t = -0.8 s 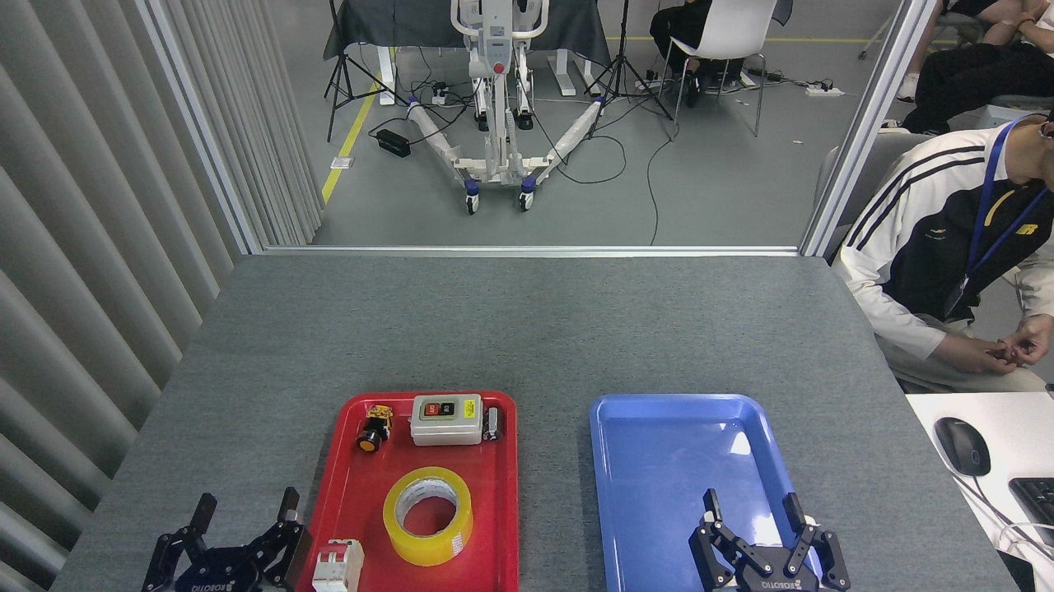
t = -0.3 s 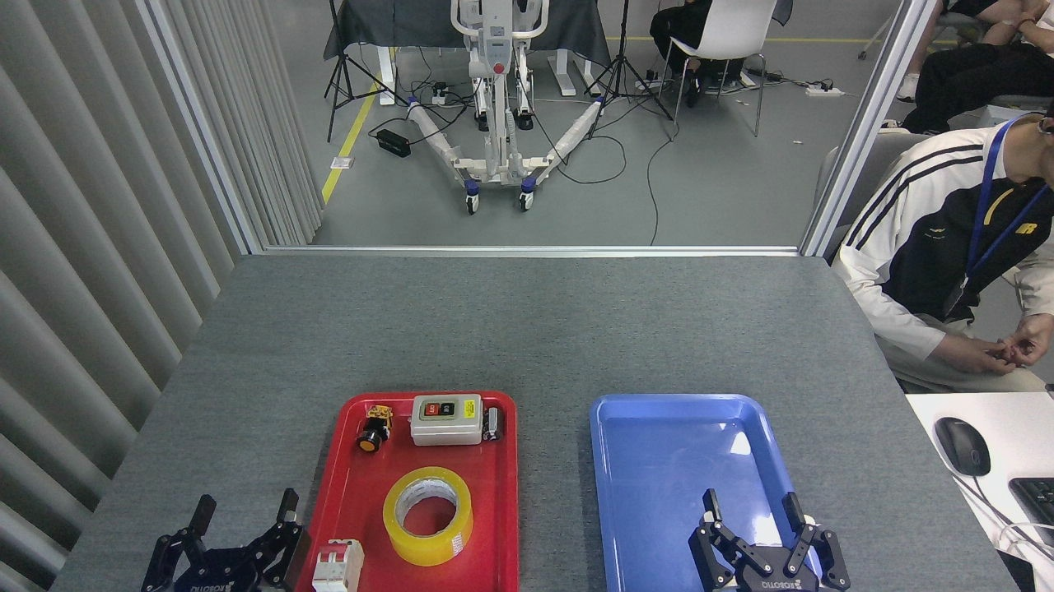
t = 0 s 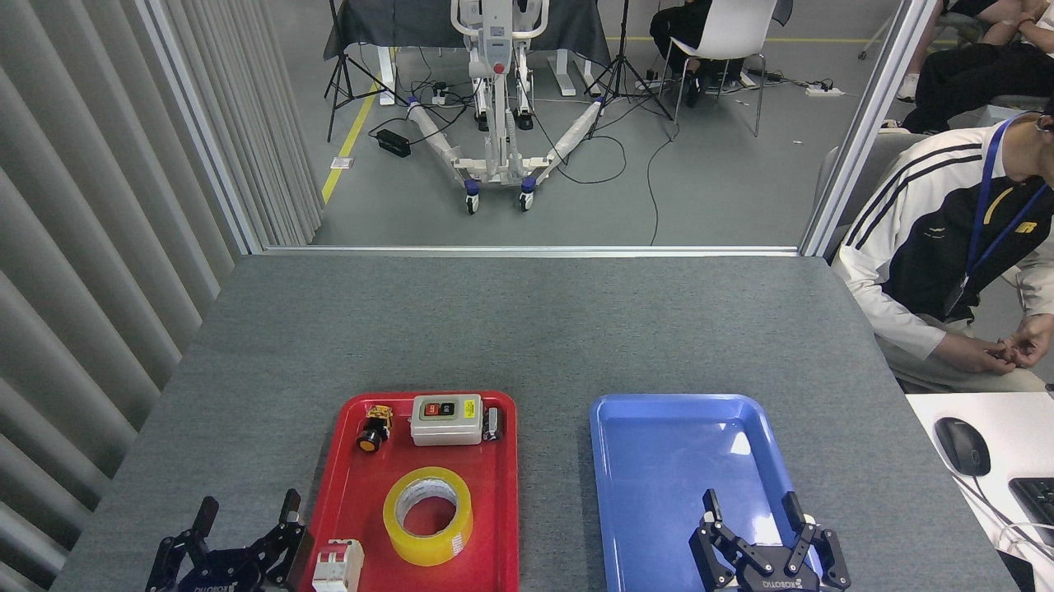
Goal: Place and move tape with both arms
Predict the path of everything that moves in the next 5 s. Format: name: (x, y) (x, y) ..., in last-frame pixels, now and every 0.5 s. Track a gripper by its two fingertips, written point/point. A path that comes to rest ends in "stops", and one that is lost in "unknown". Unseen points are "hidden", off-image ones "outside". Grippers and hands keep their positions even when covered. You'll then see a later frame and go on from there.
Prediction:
yellow tape roll: (428, 515) (428, 515) (428, 515) (428, 515) (428, 515) (428, 515) (446, 506) (516, 498) (569, 499) (583, 508) (598, 523)
robot's left gripper: (213, 495)/(289, 488) (212, 492)/(287, 484) (216, 481)/(290, 476) (299, 467)/(364, 473) (362, 456)/(417, 477) (375, 477)/(422, 495) (407, 506)/(407, 506) (497, 459)/(497, 459) (557, 473)/(557, 473) (567, 481)/(567, 481) (582, 498)/(582, 498)
robot's right gripper: (784, 492)/(710, 490) (783, 490)/(710, 490) (784, 490)/(710, 490) (784, 491)/(711, 490) (783, 493)/(709, 493) (782, 495)/(709, 495) (783, 495)/(709, 496) (781, 495)/(708, 496) (740, 510)/(679, 550) (683, 526)/(629, 583) (638, 527)/(598, 575)

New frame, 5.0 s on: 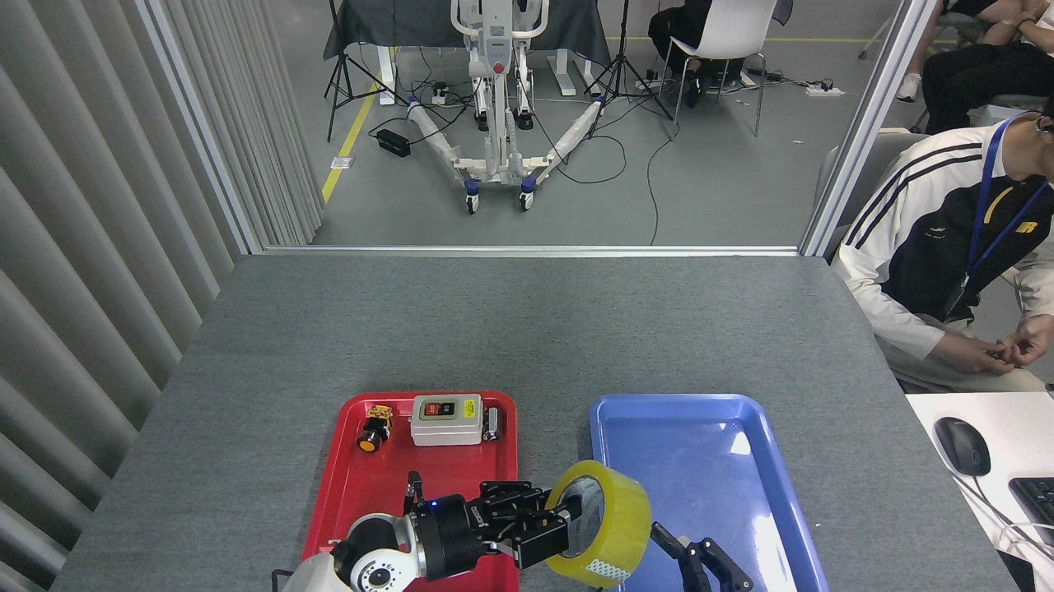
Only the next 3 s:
yellow tape roll: (598, 523) (601, 521) (650, 516) (714, 508) (729, 511) (714, 521) (710, 526)
robot's left gripper: (582, 498)/(582, 498) (583, 493)/(595, 505) (513, 419)/(543, 445) (328, 429)/(380, 445) (300, 455)/(364, 474) (259, 458)/(327, 465) (248, 464)/(320, 465)
robot's right gripper: (637, 527)/(598, 574) (601, 553)/(601, 553) (623, 543)/(623, 543) (703, 501)/(703, 501) (734, 509)/(689, 537) (757, 474)/(695, 502) (820, 477)/(744, 482)

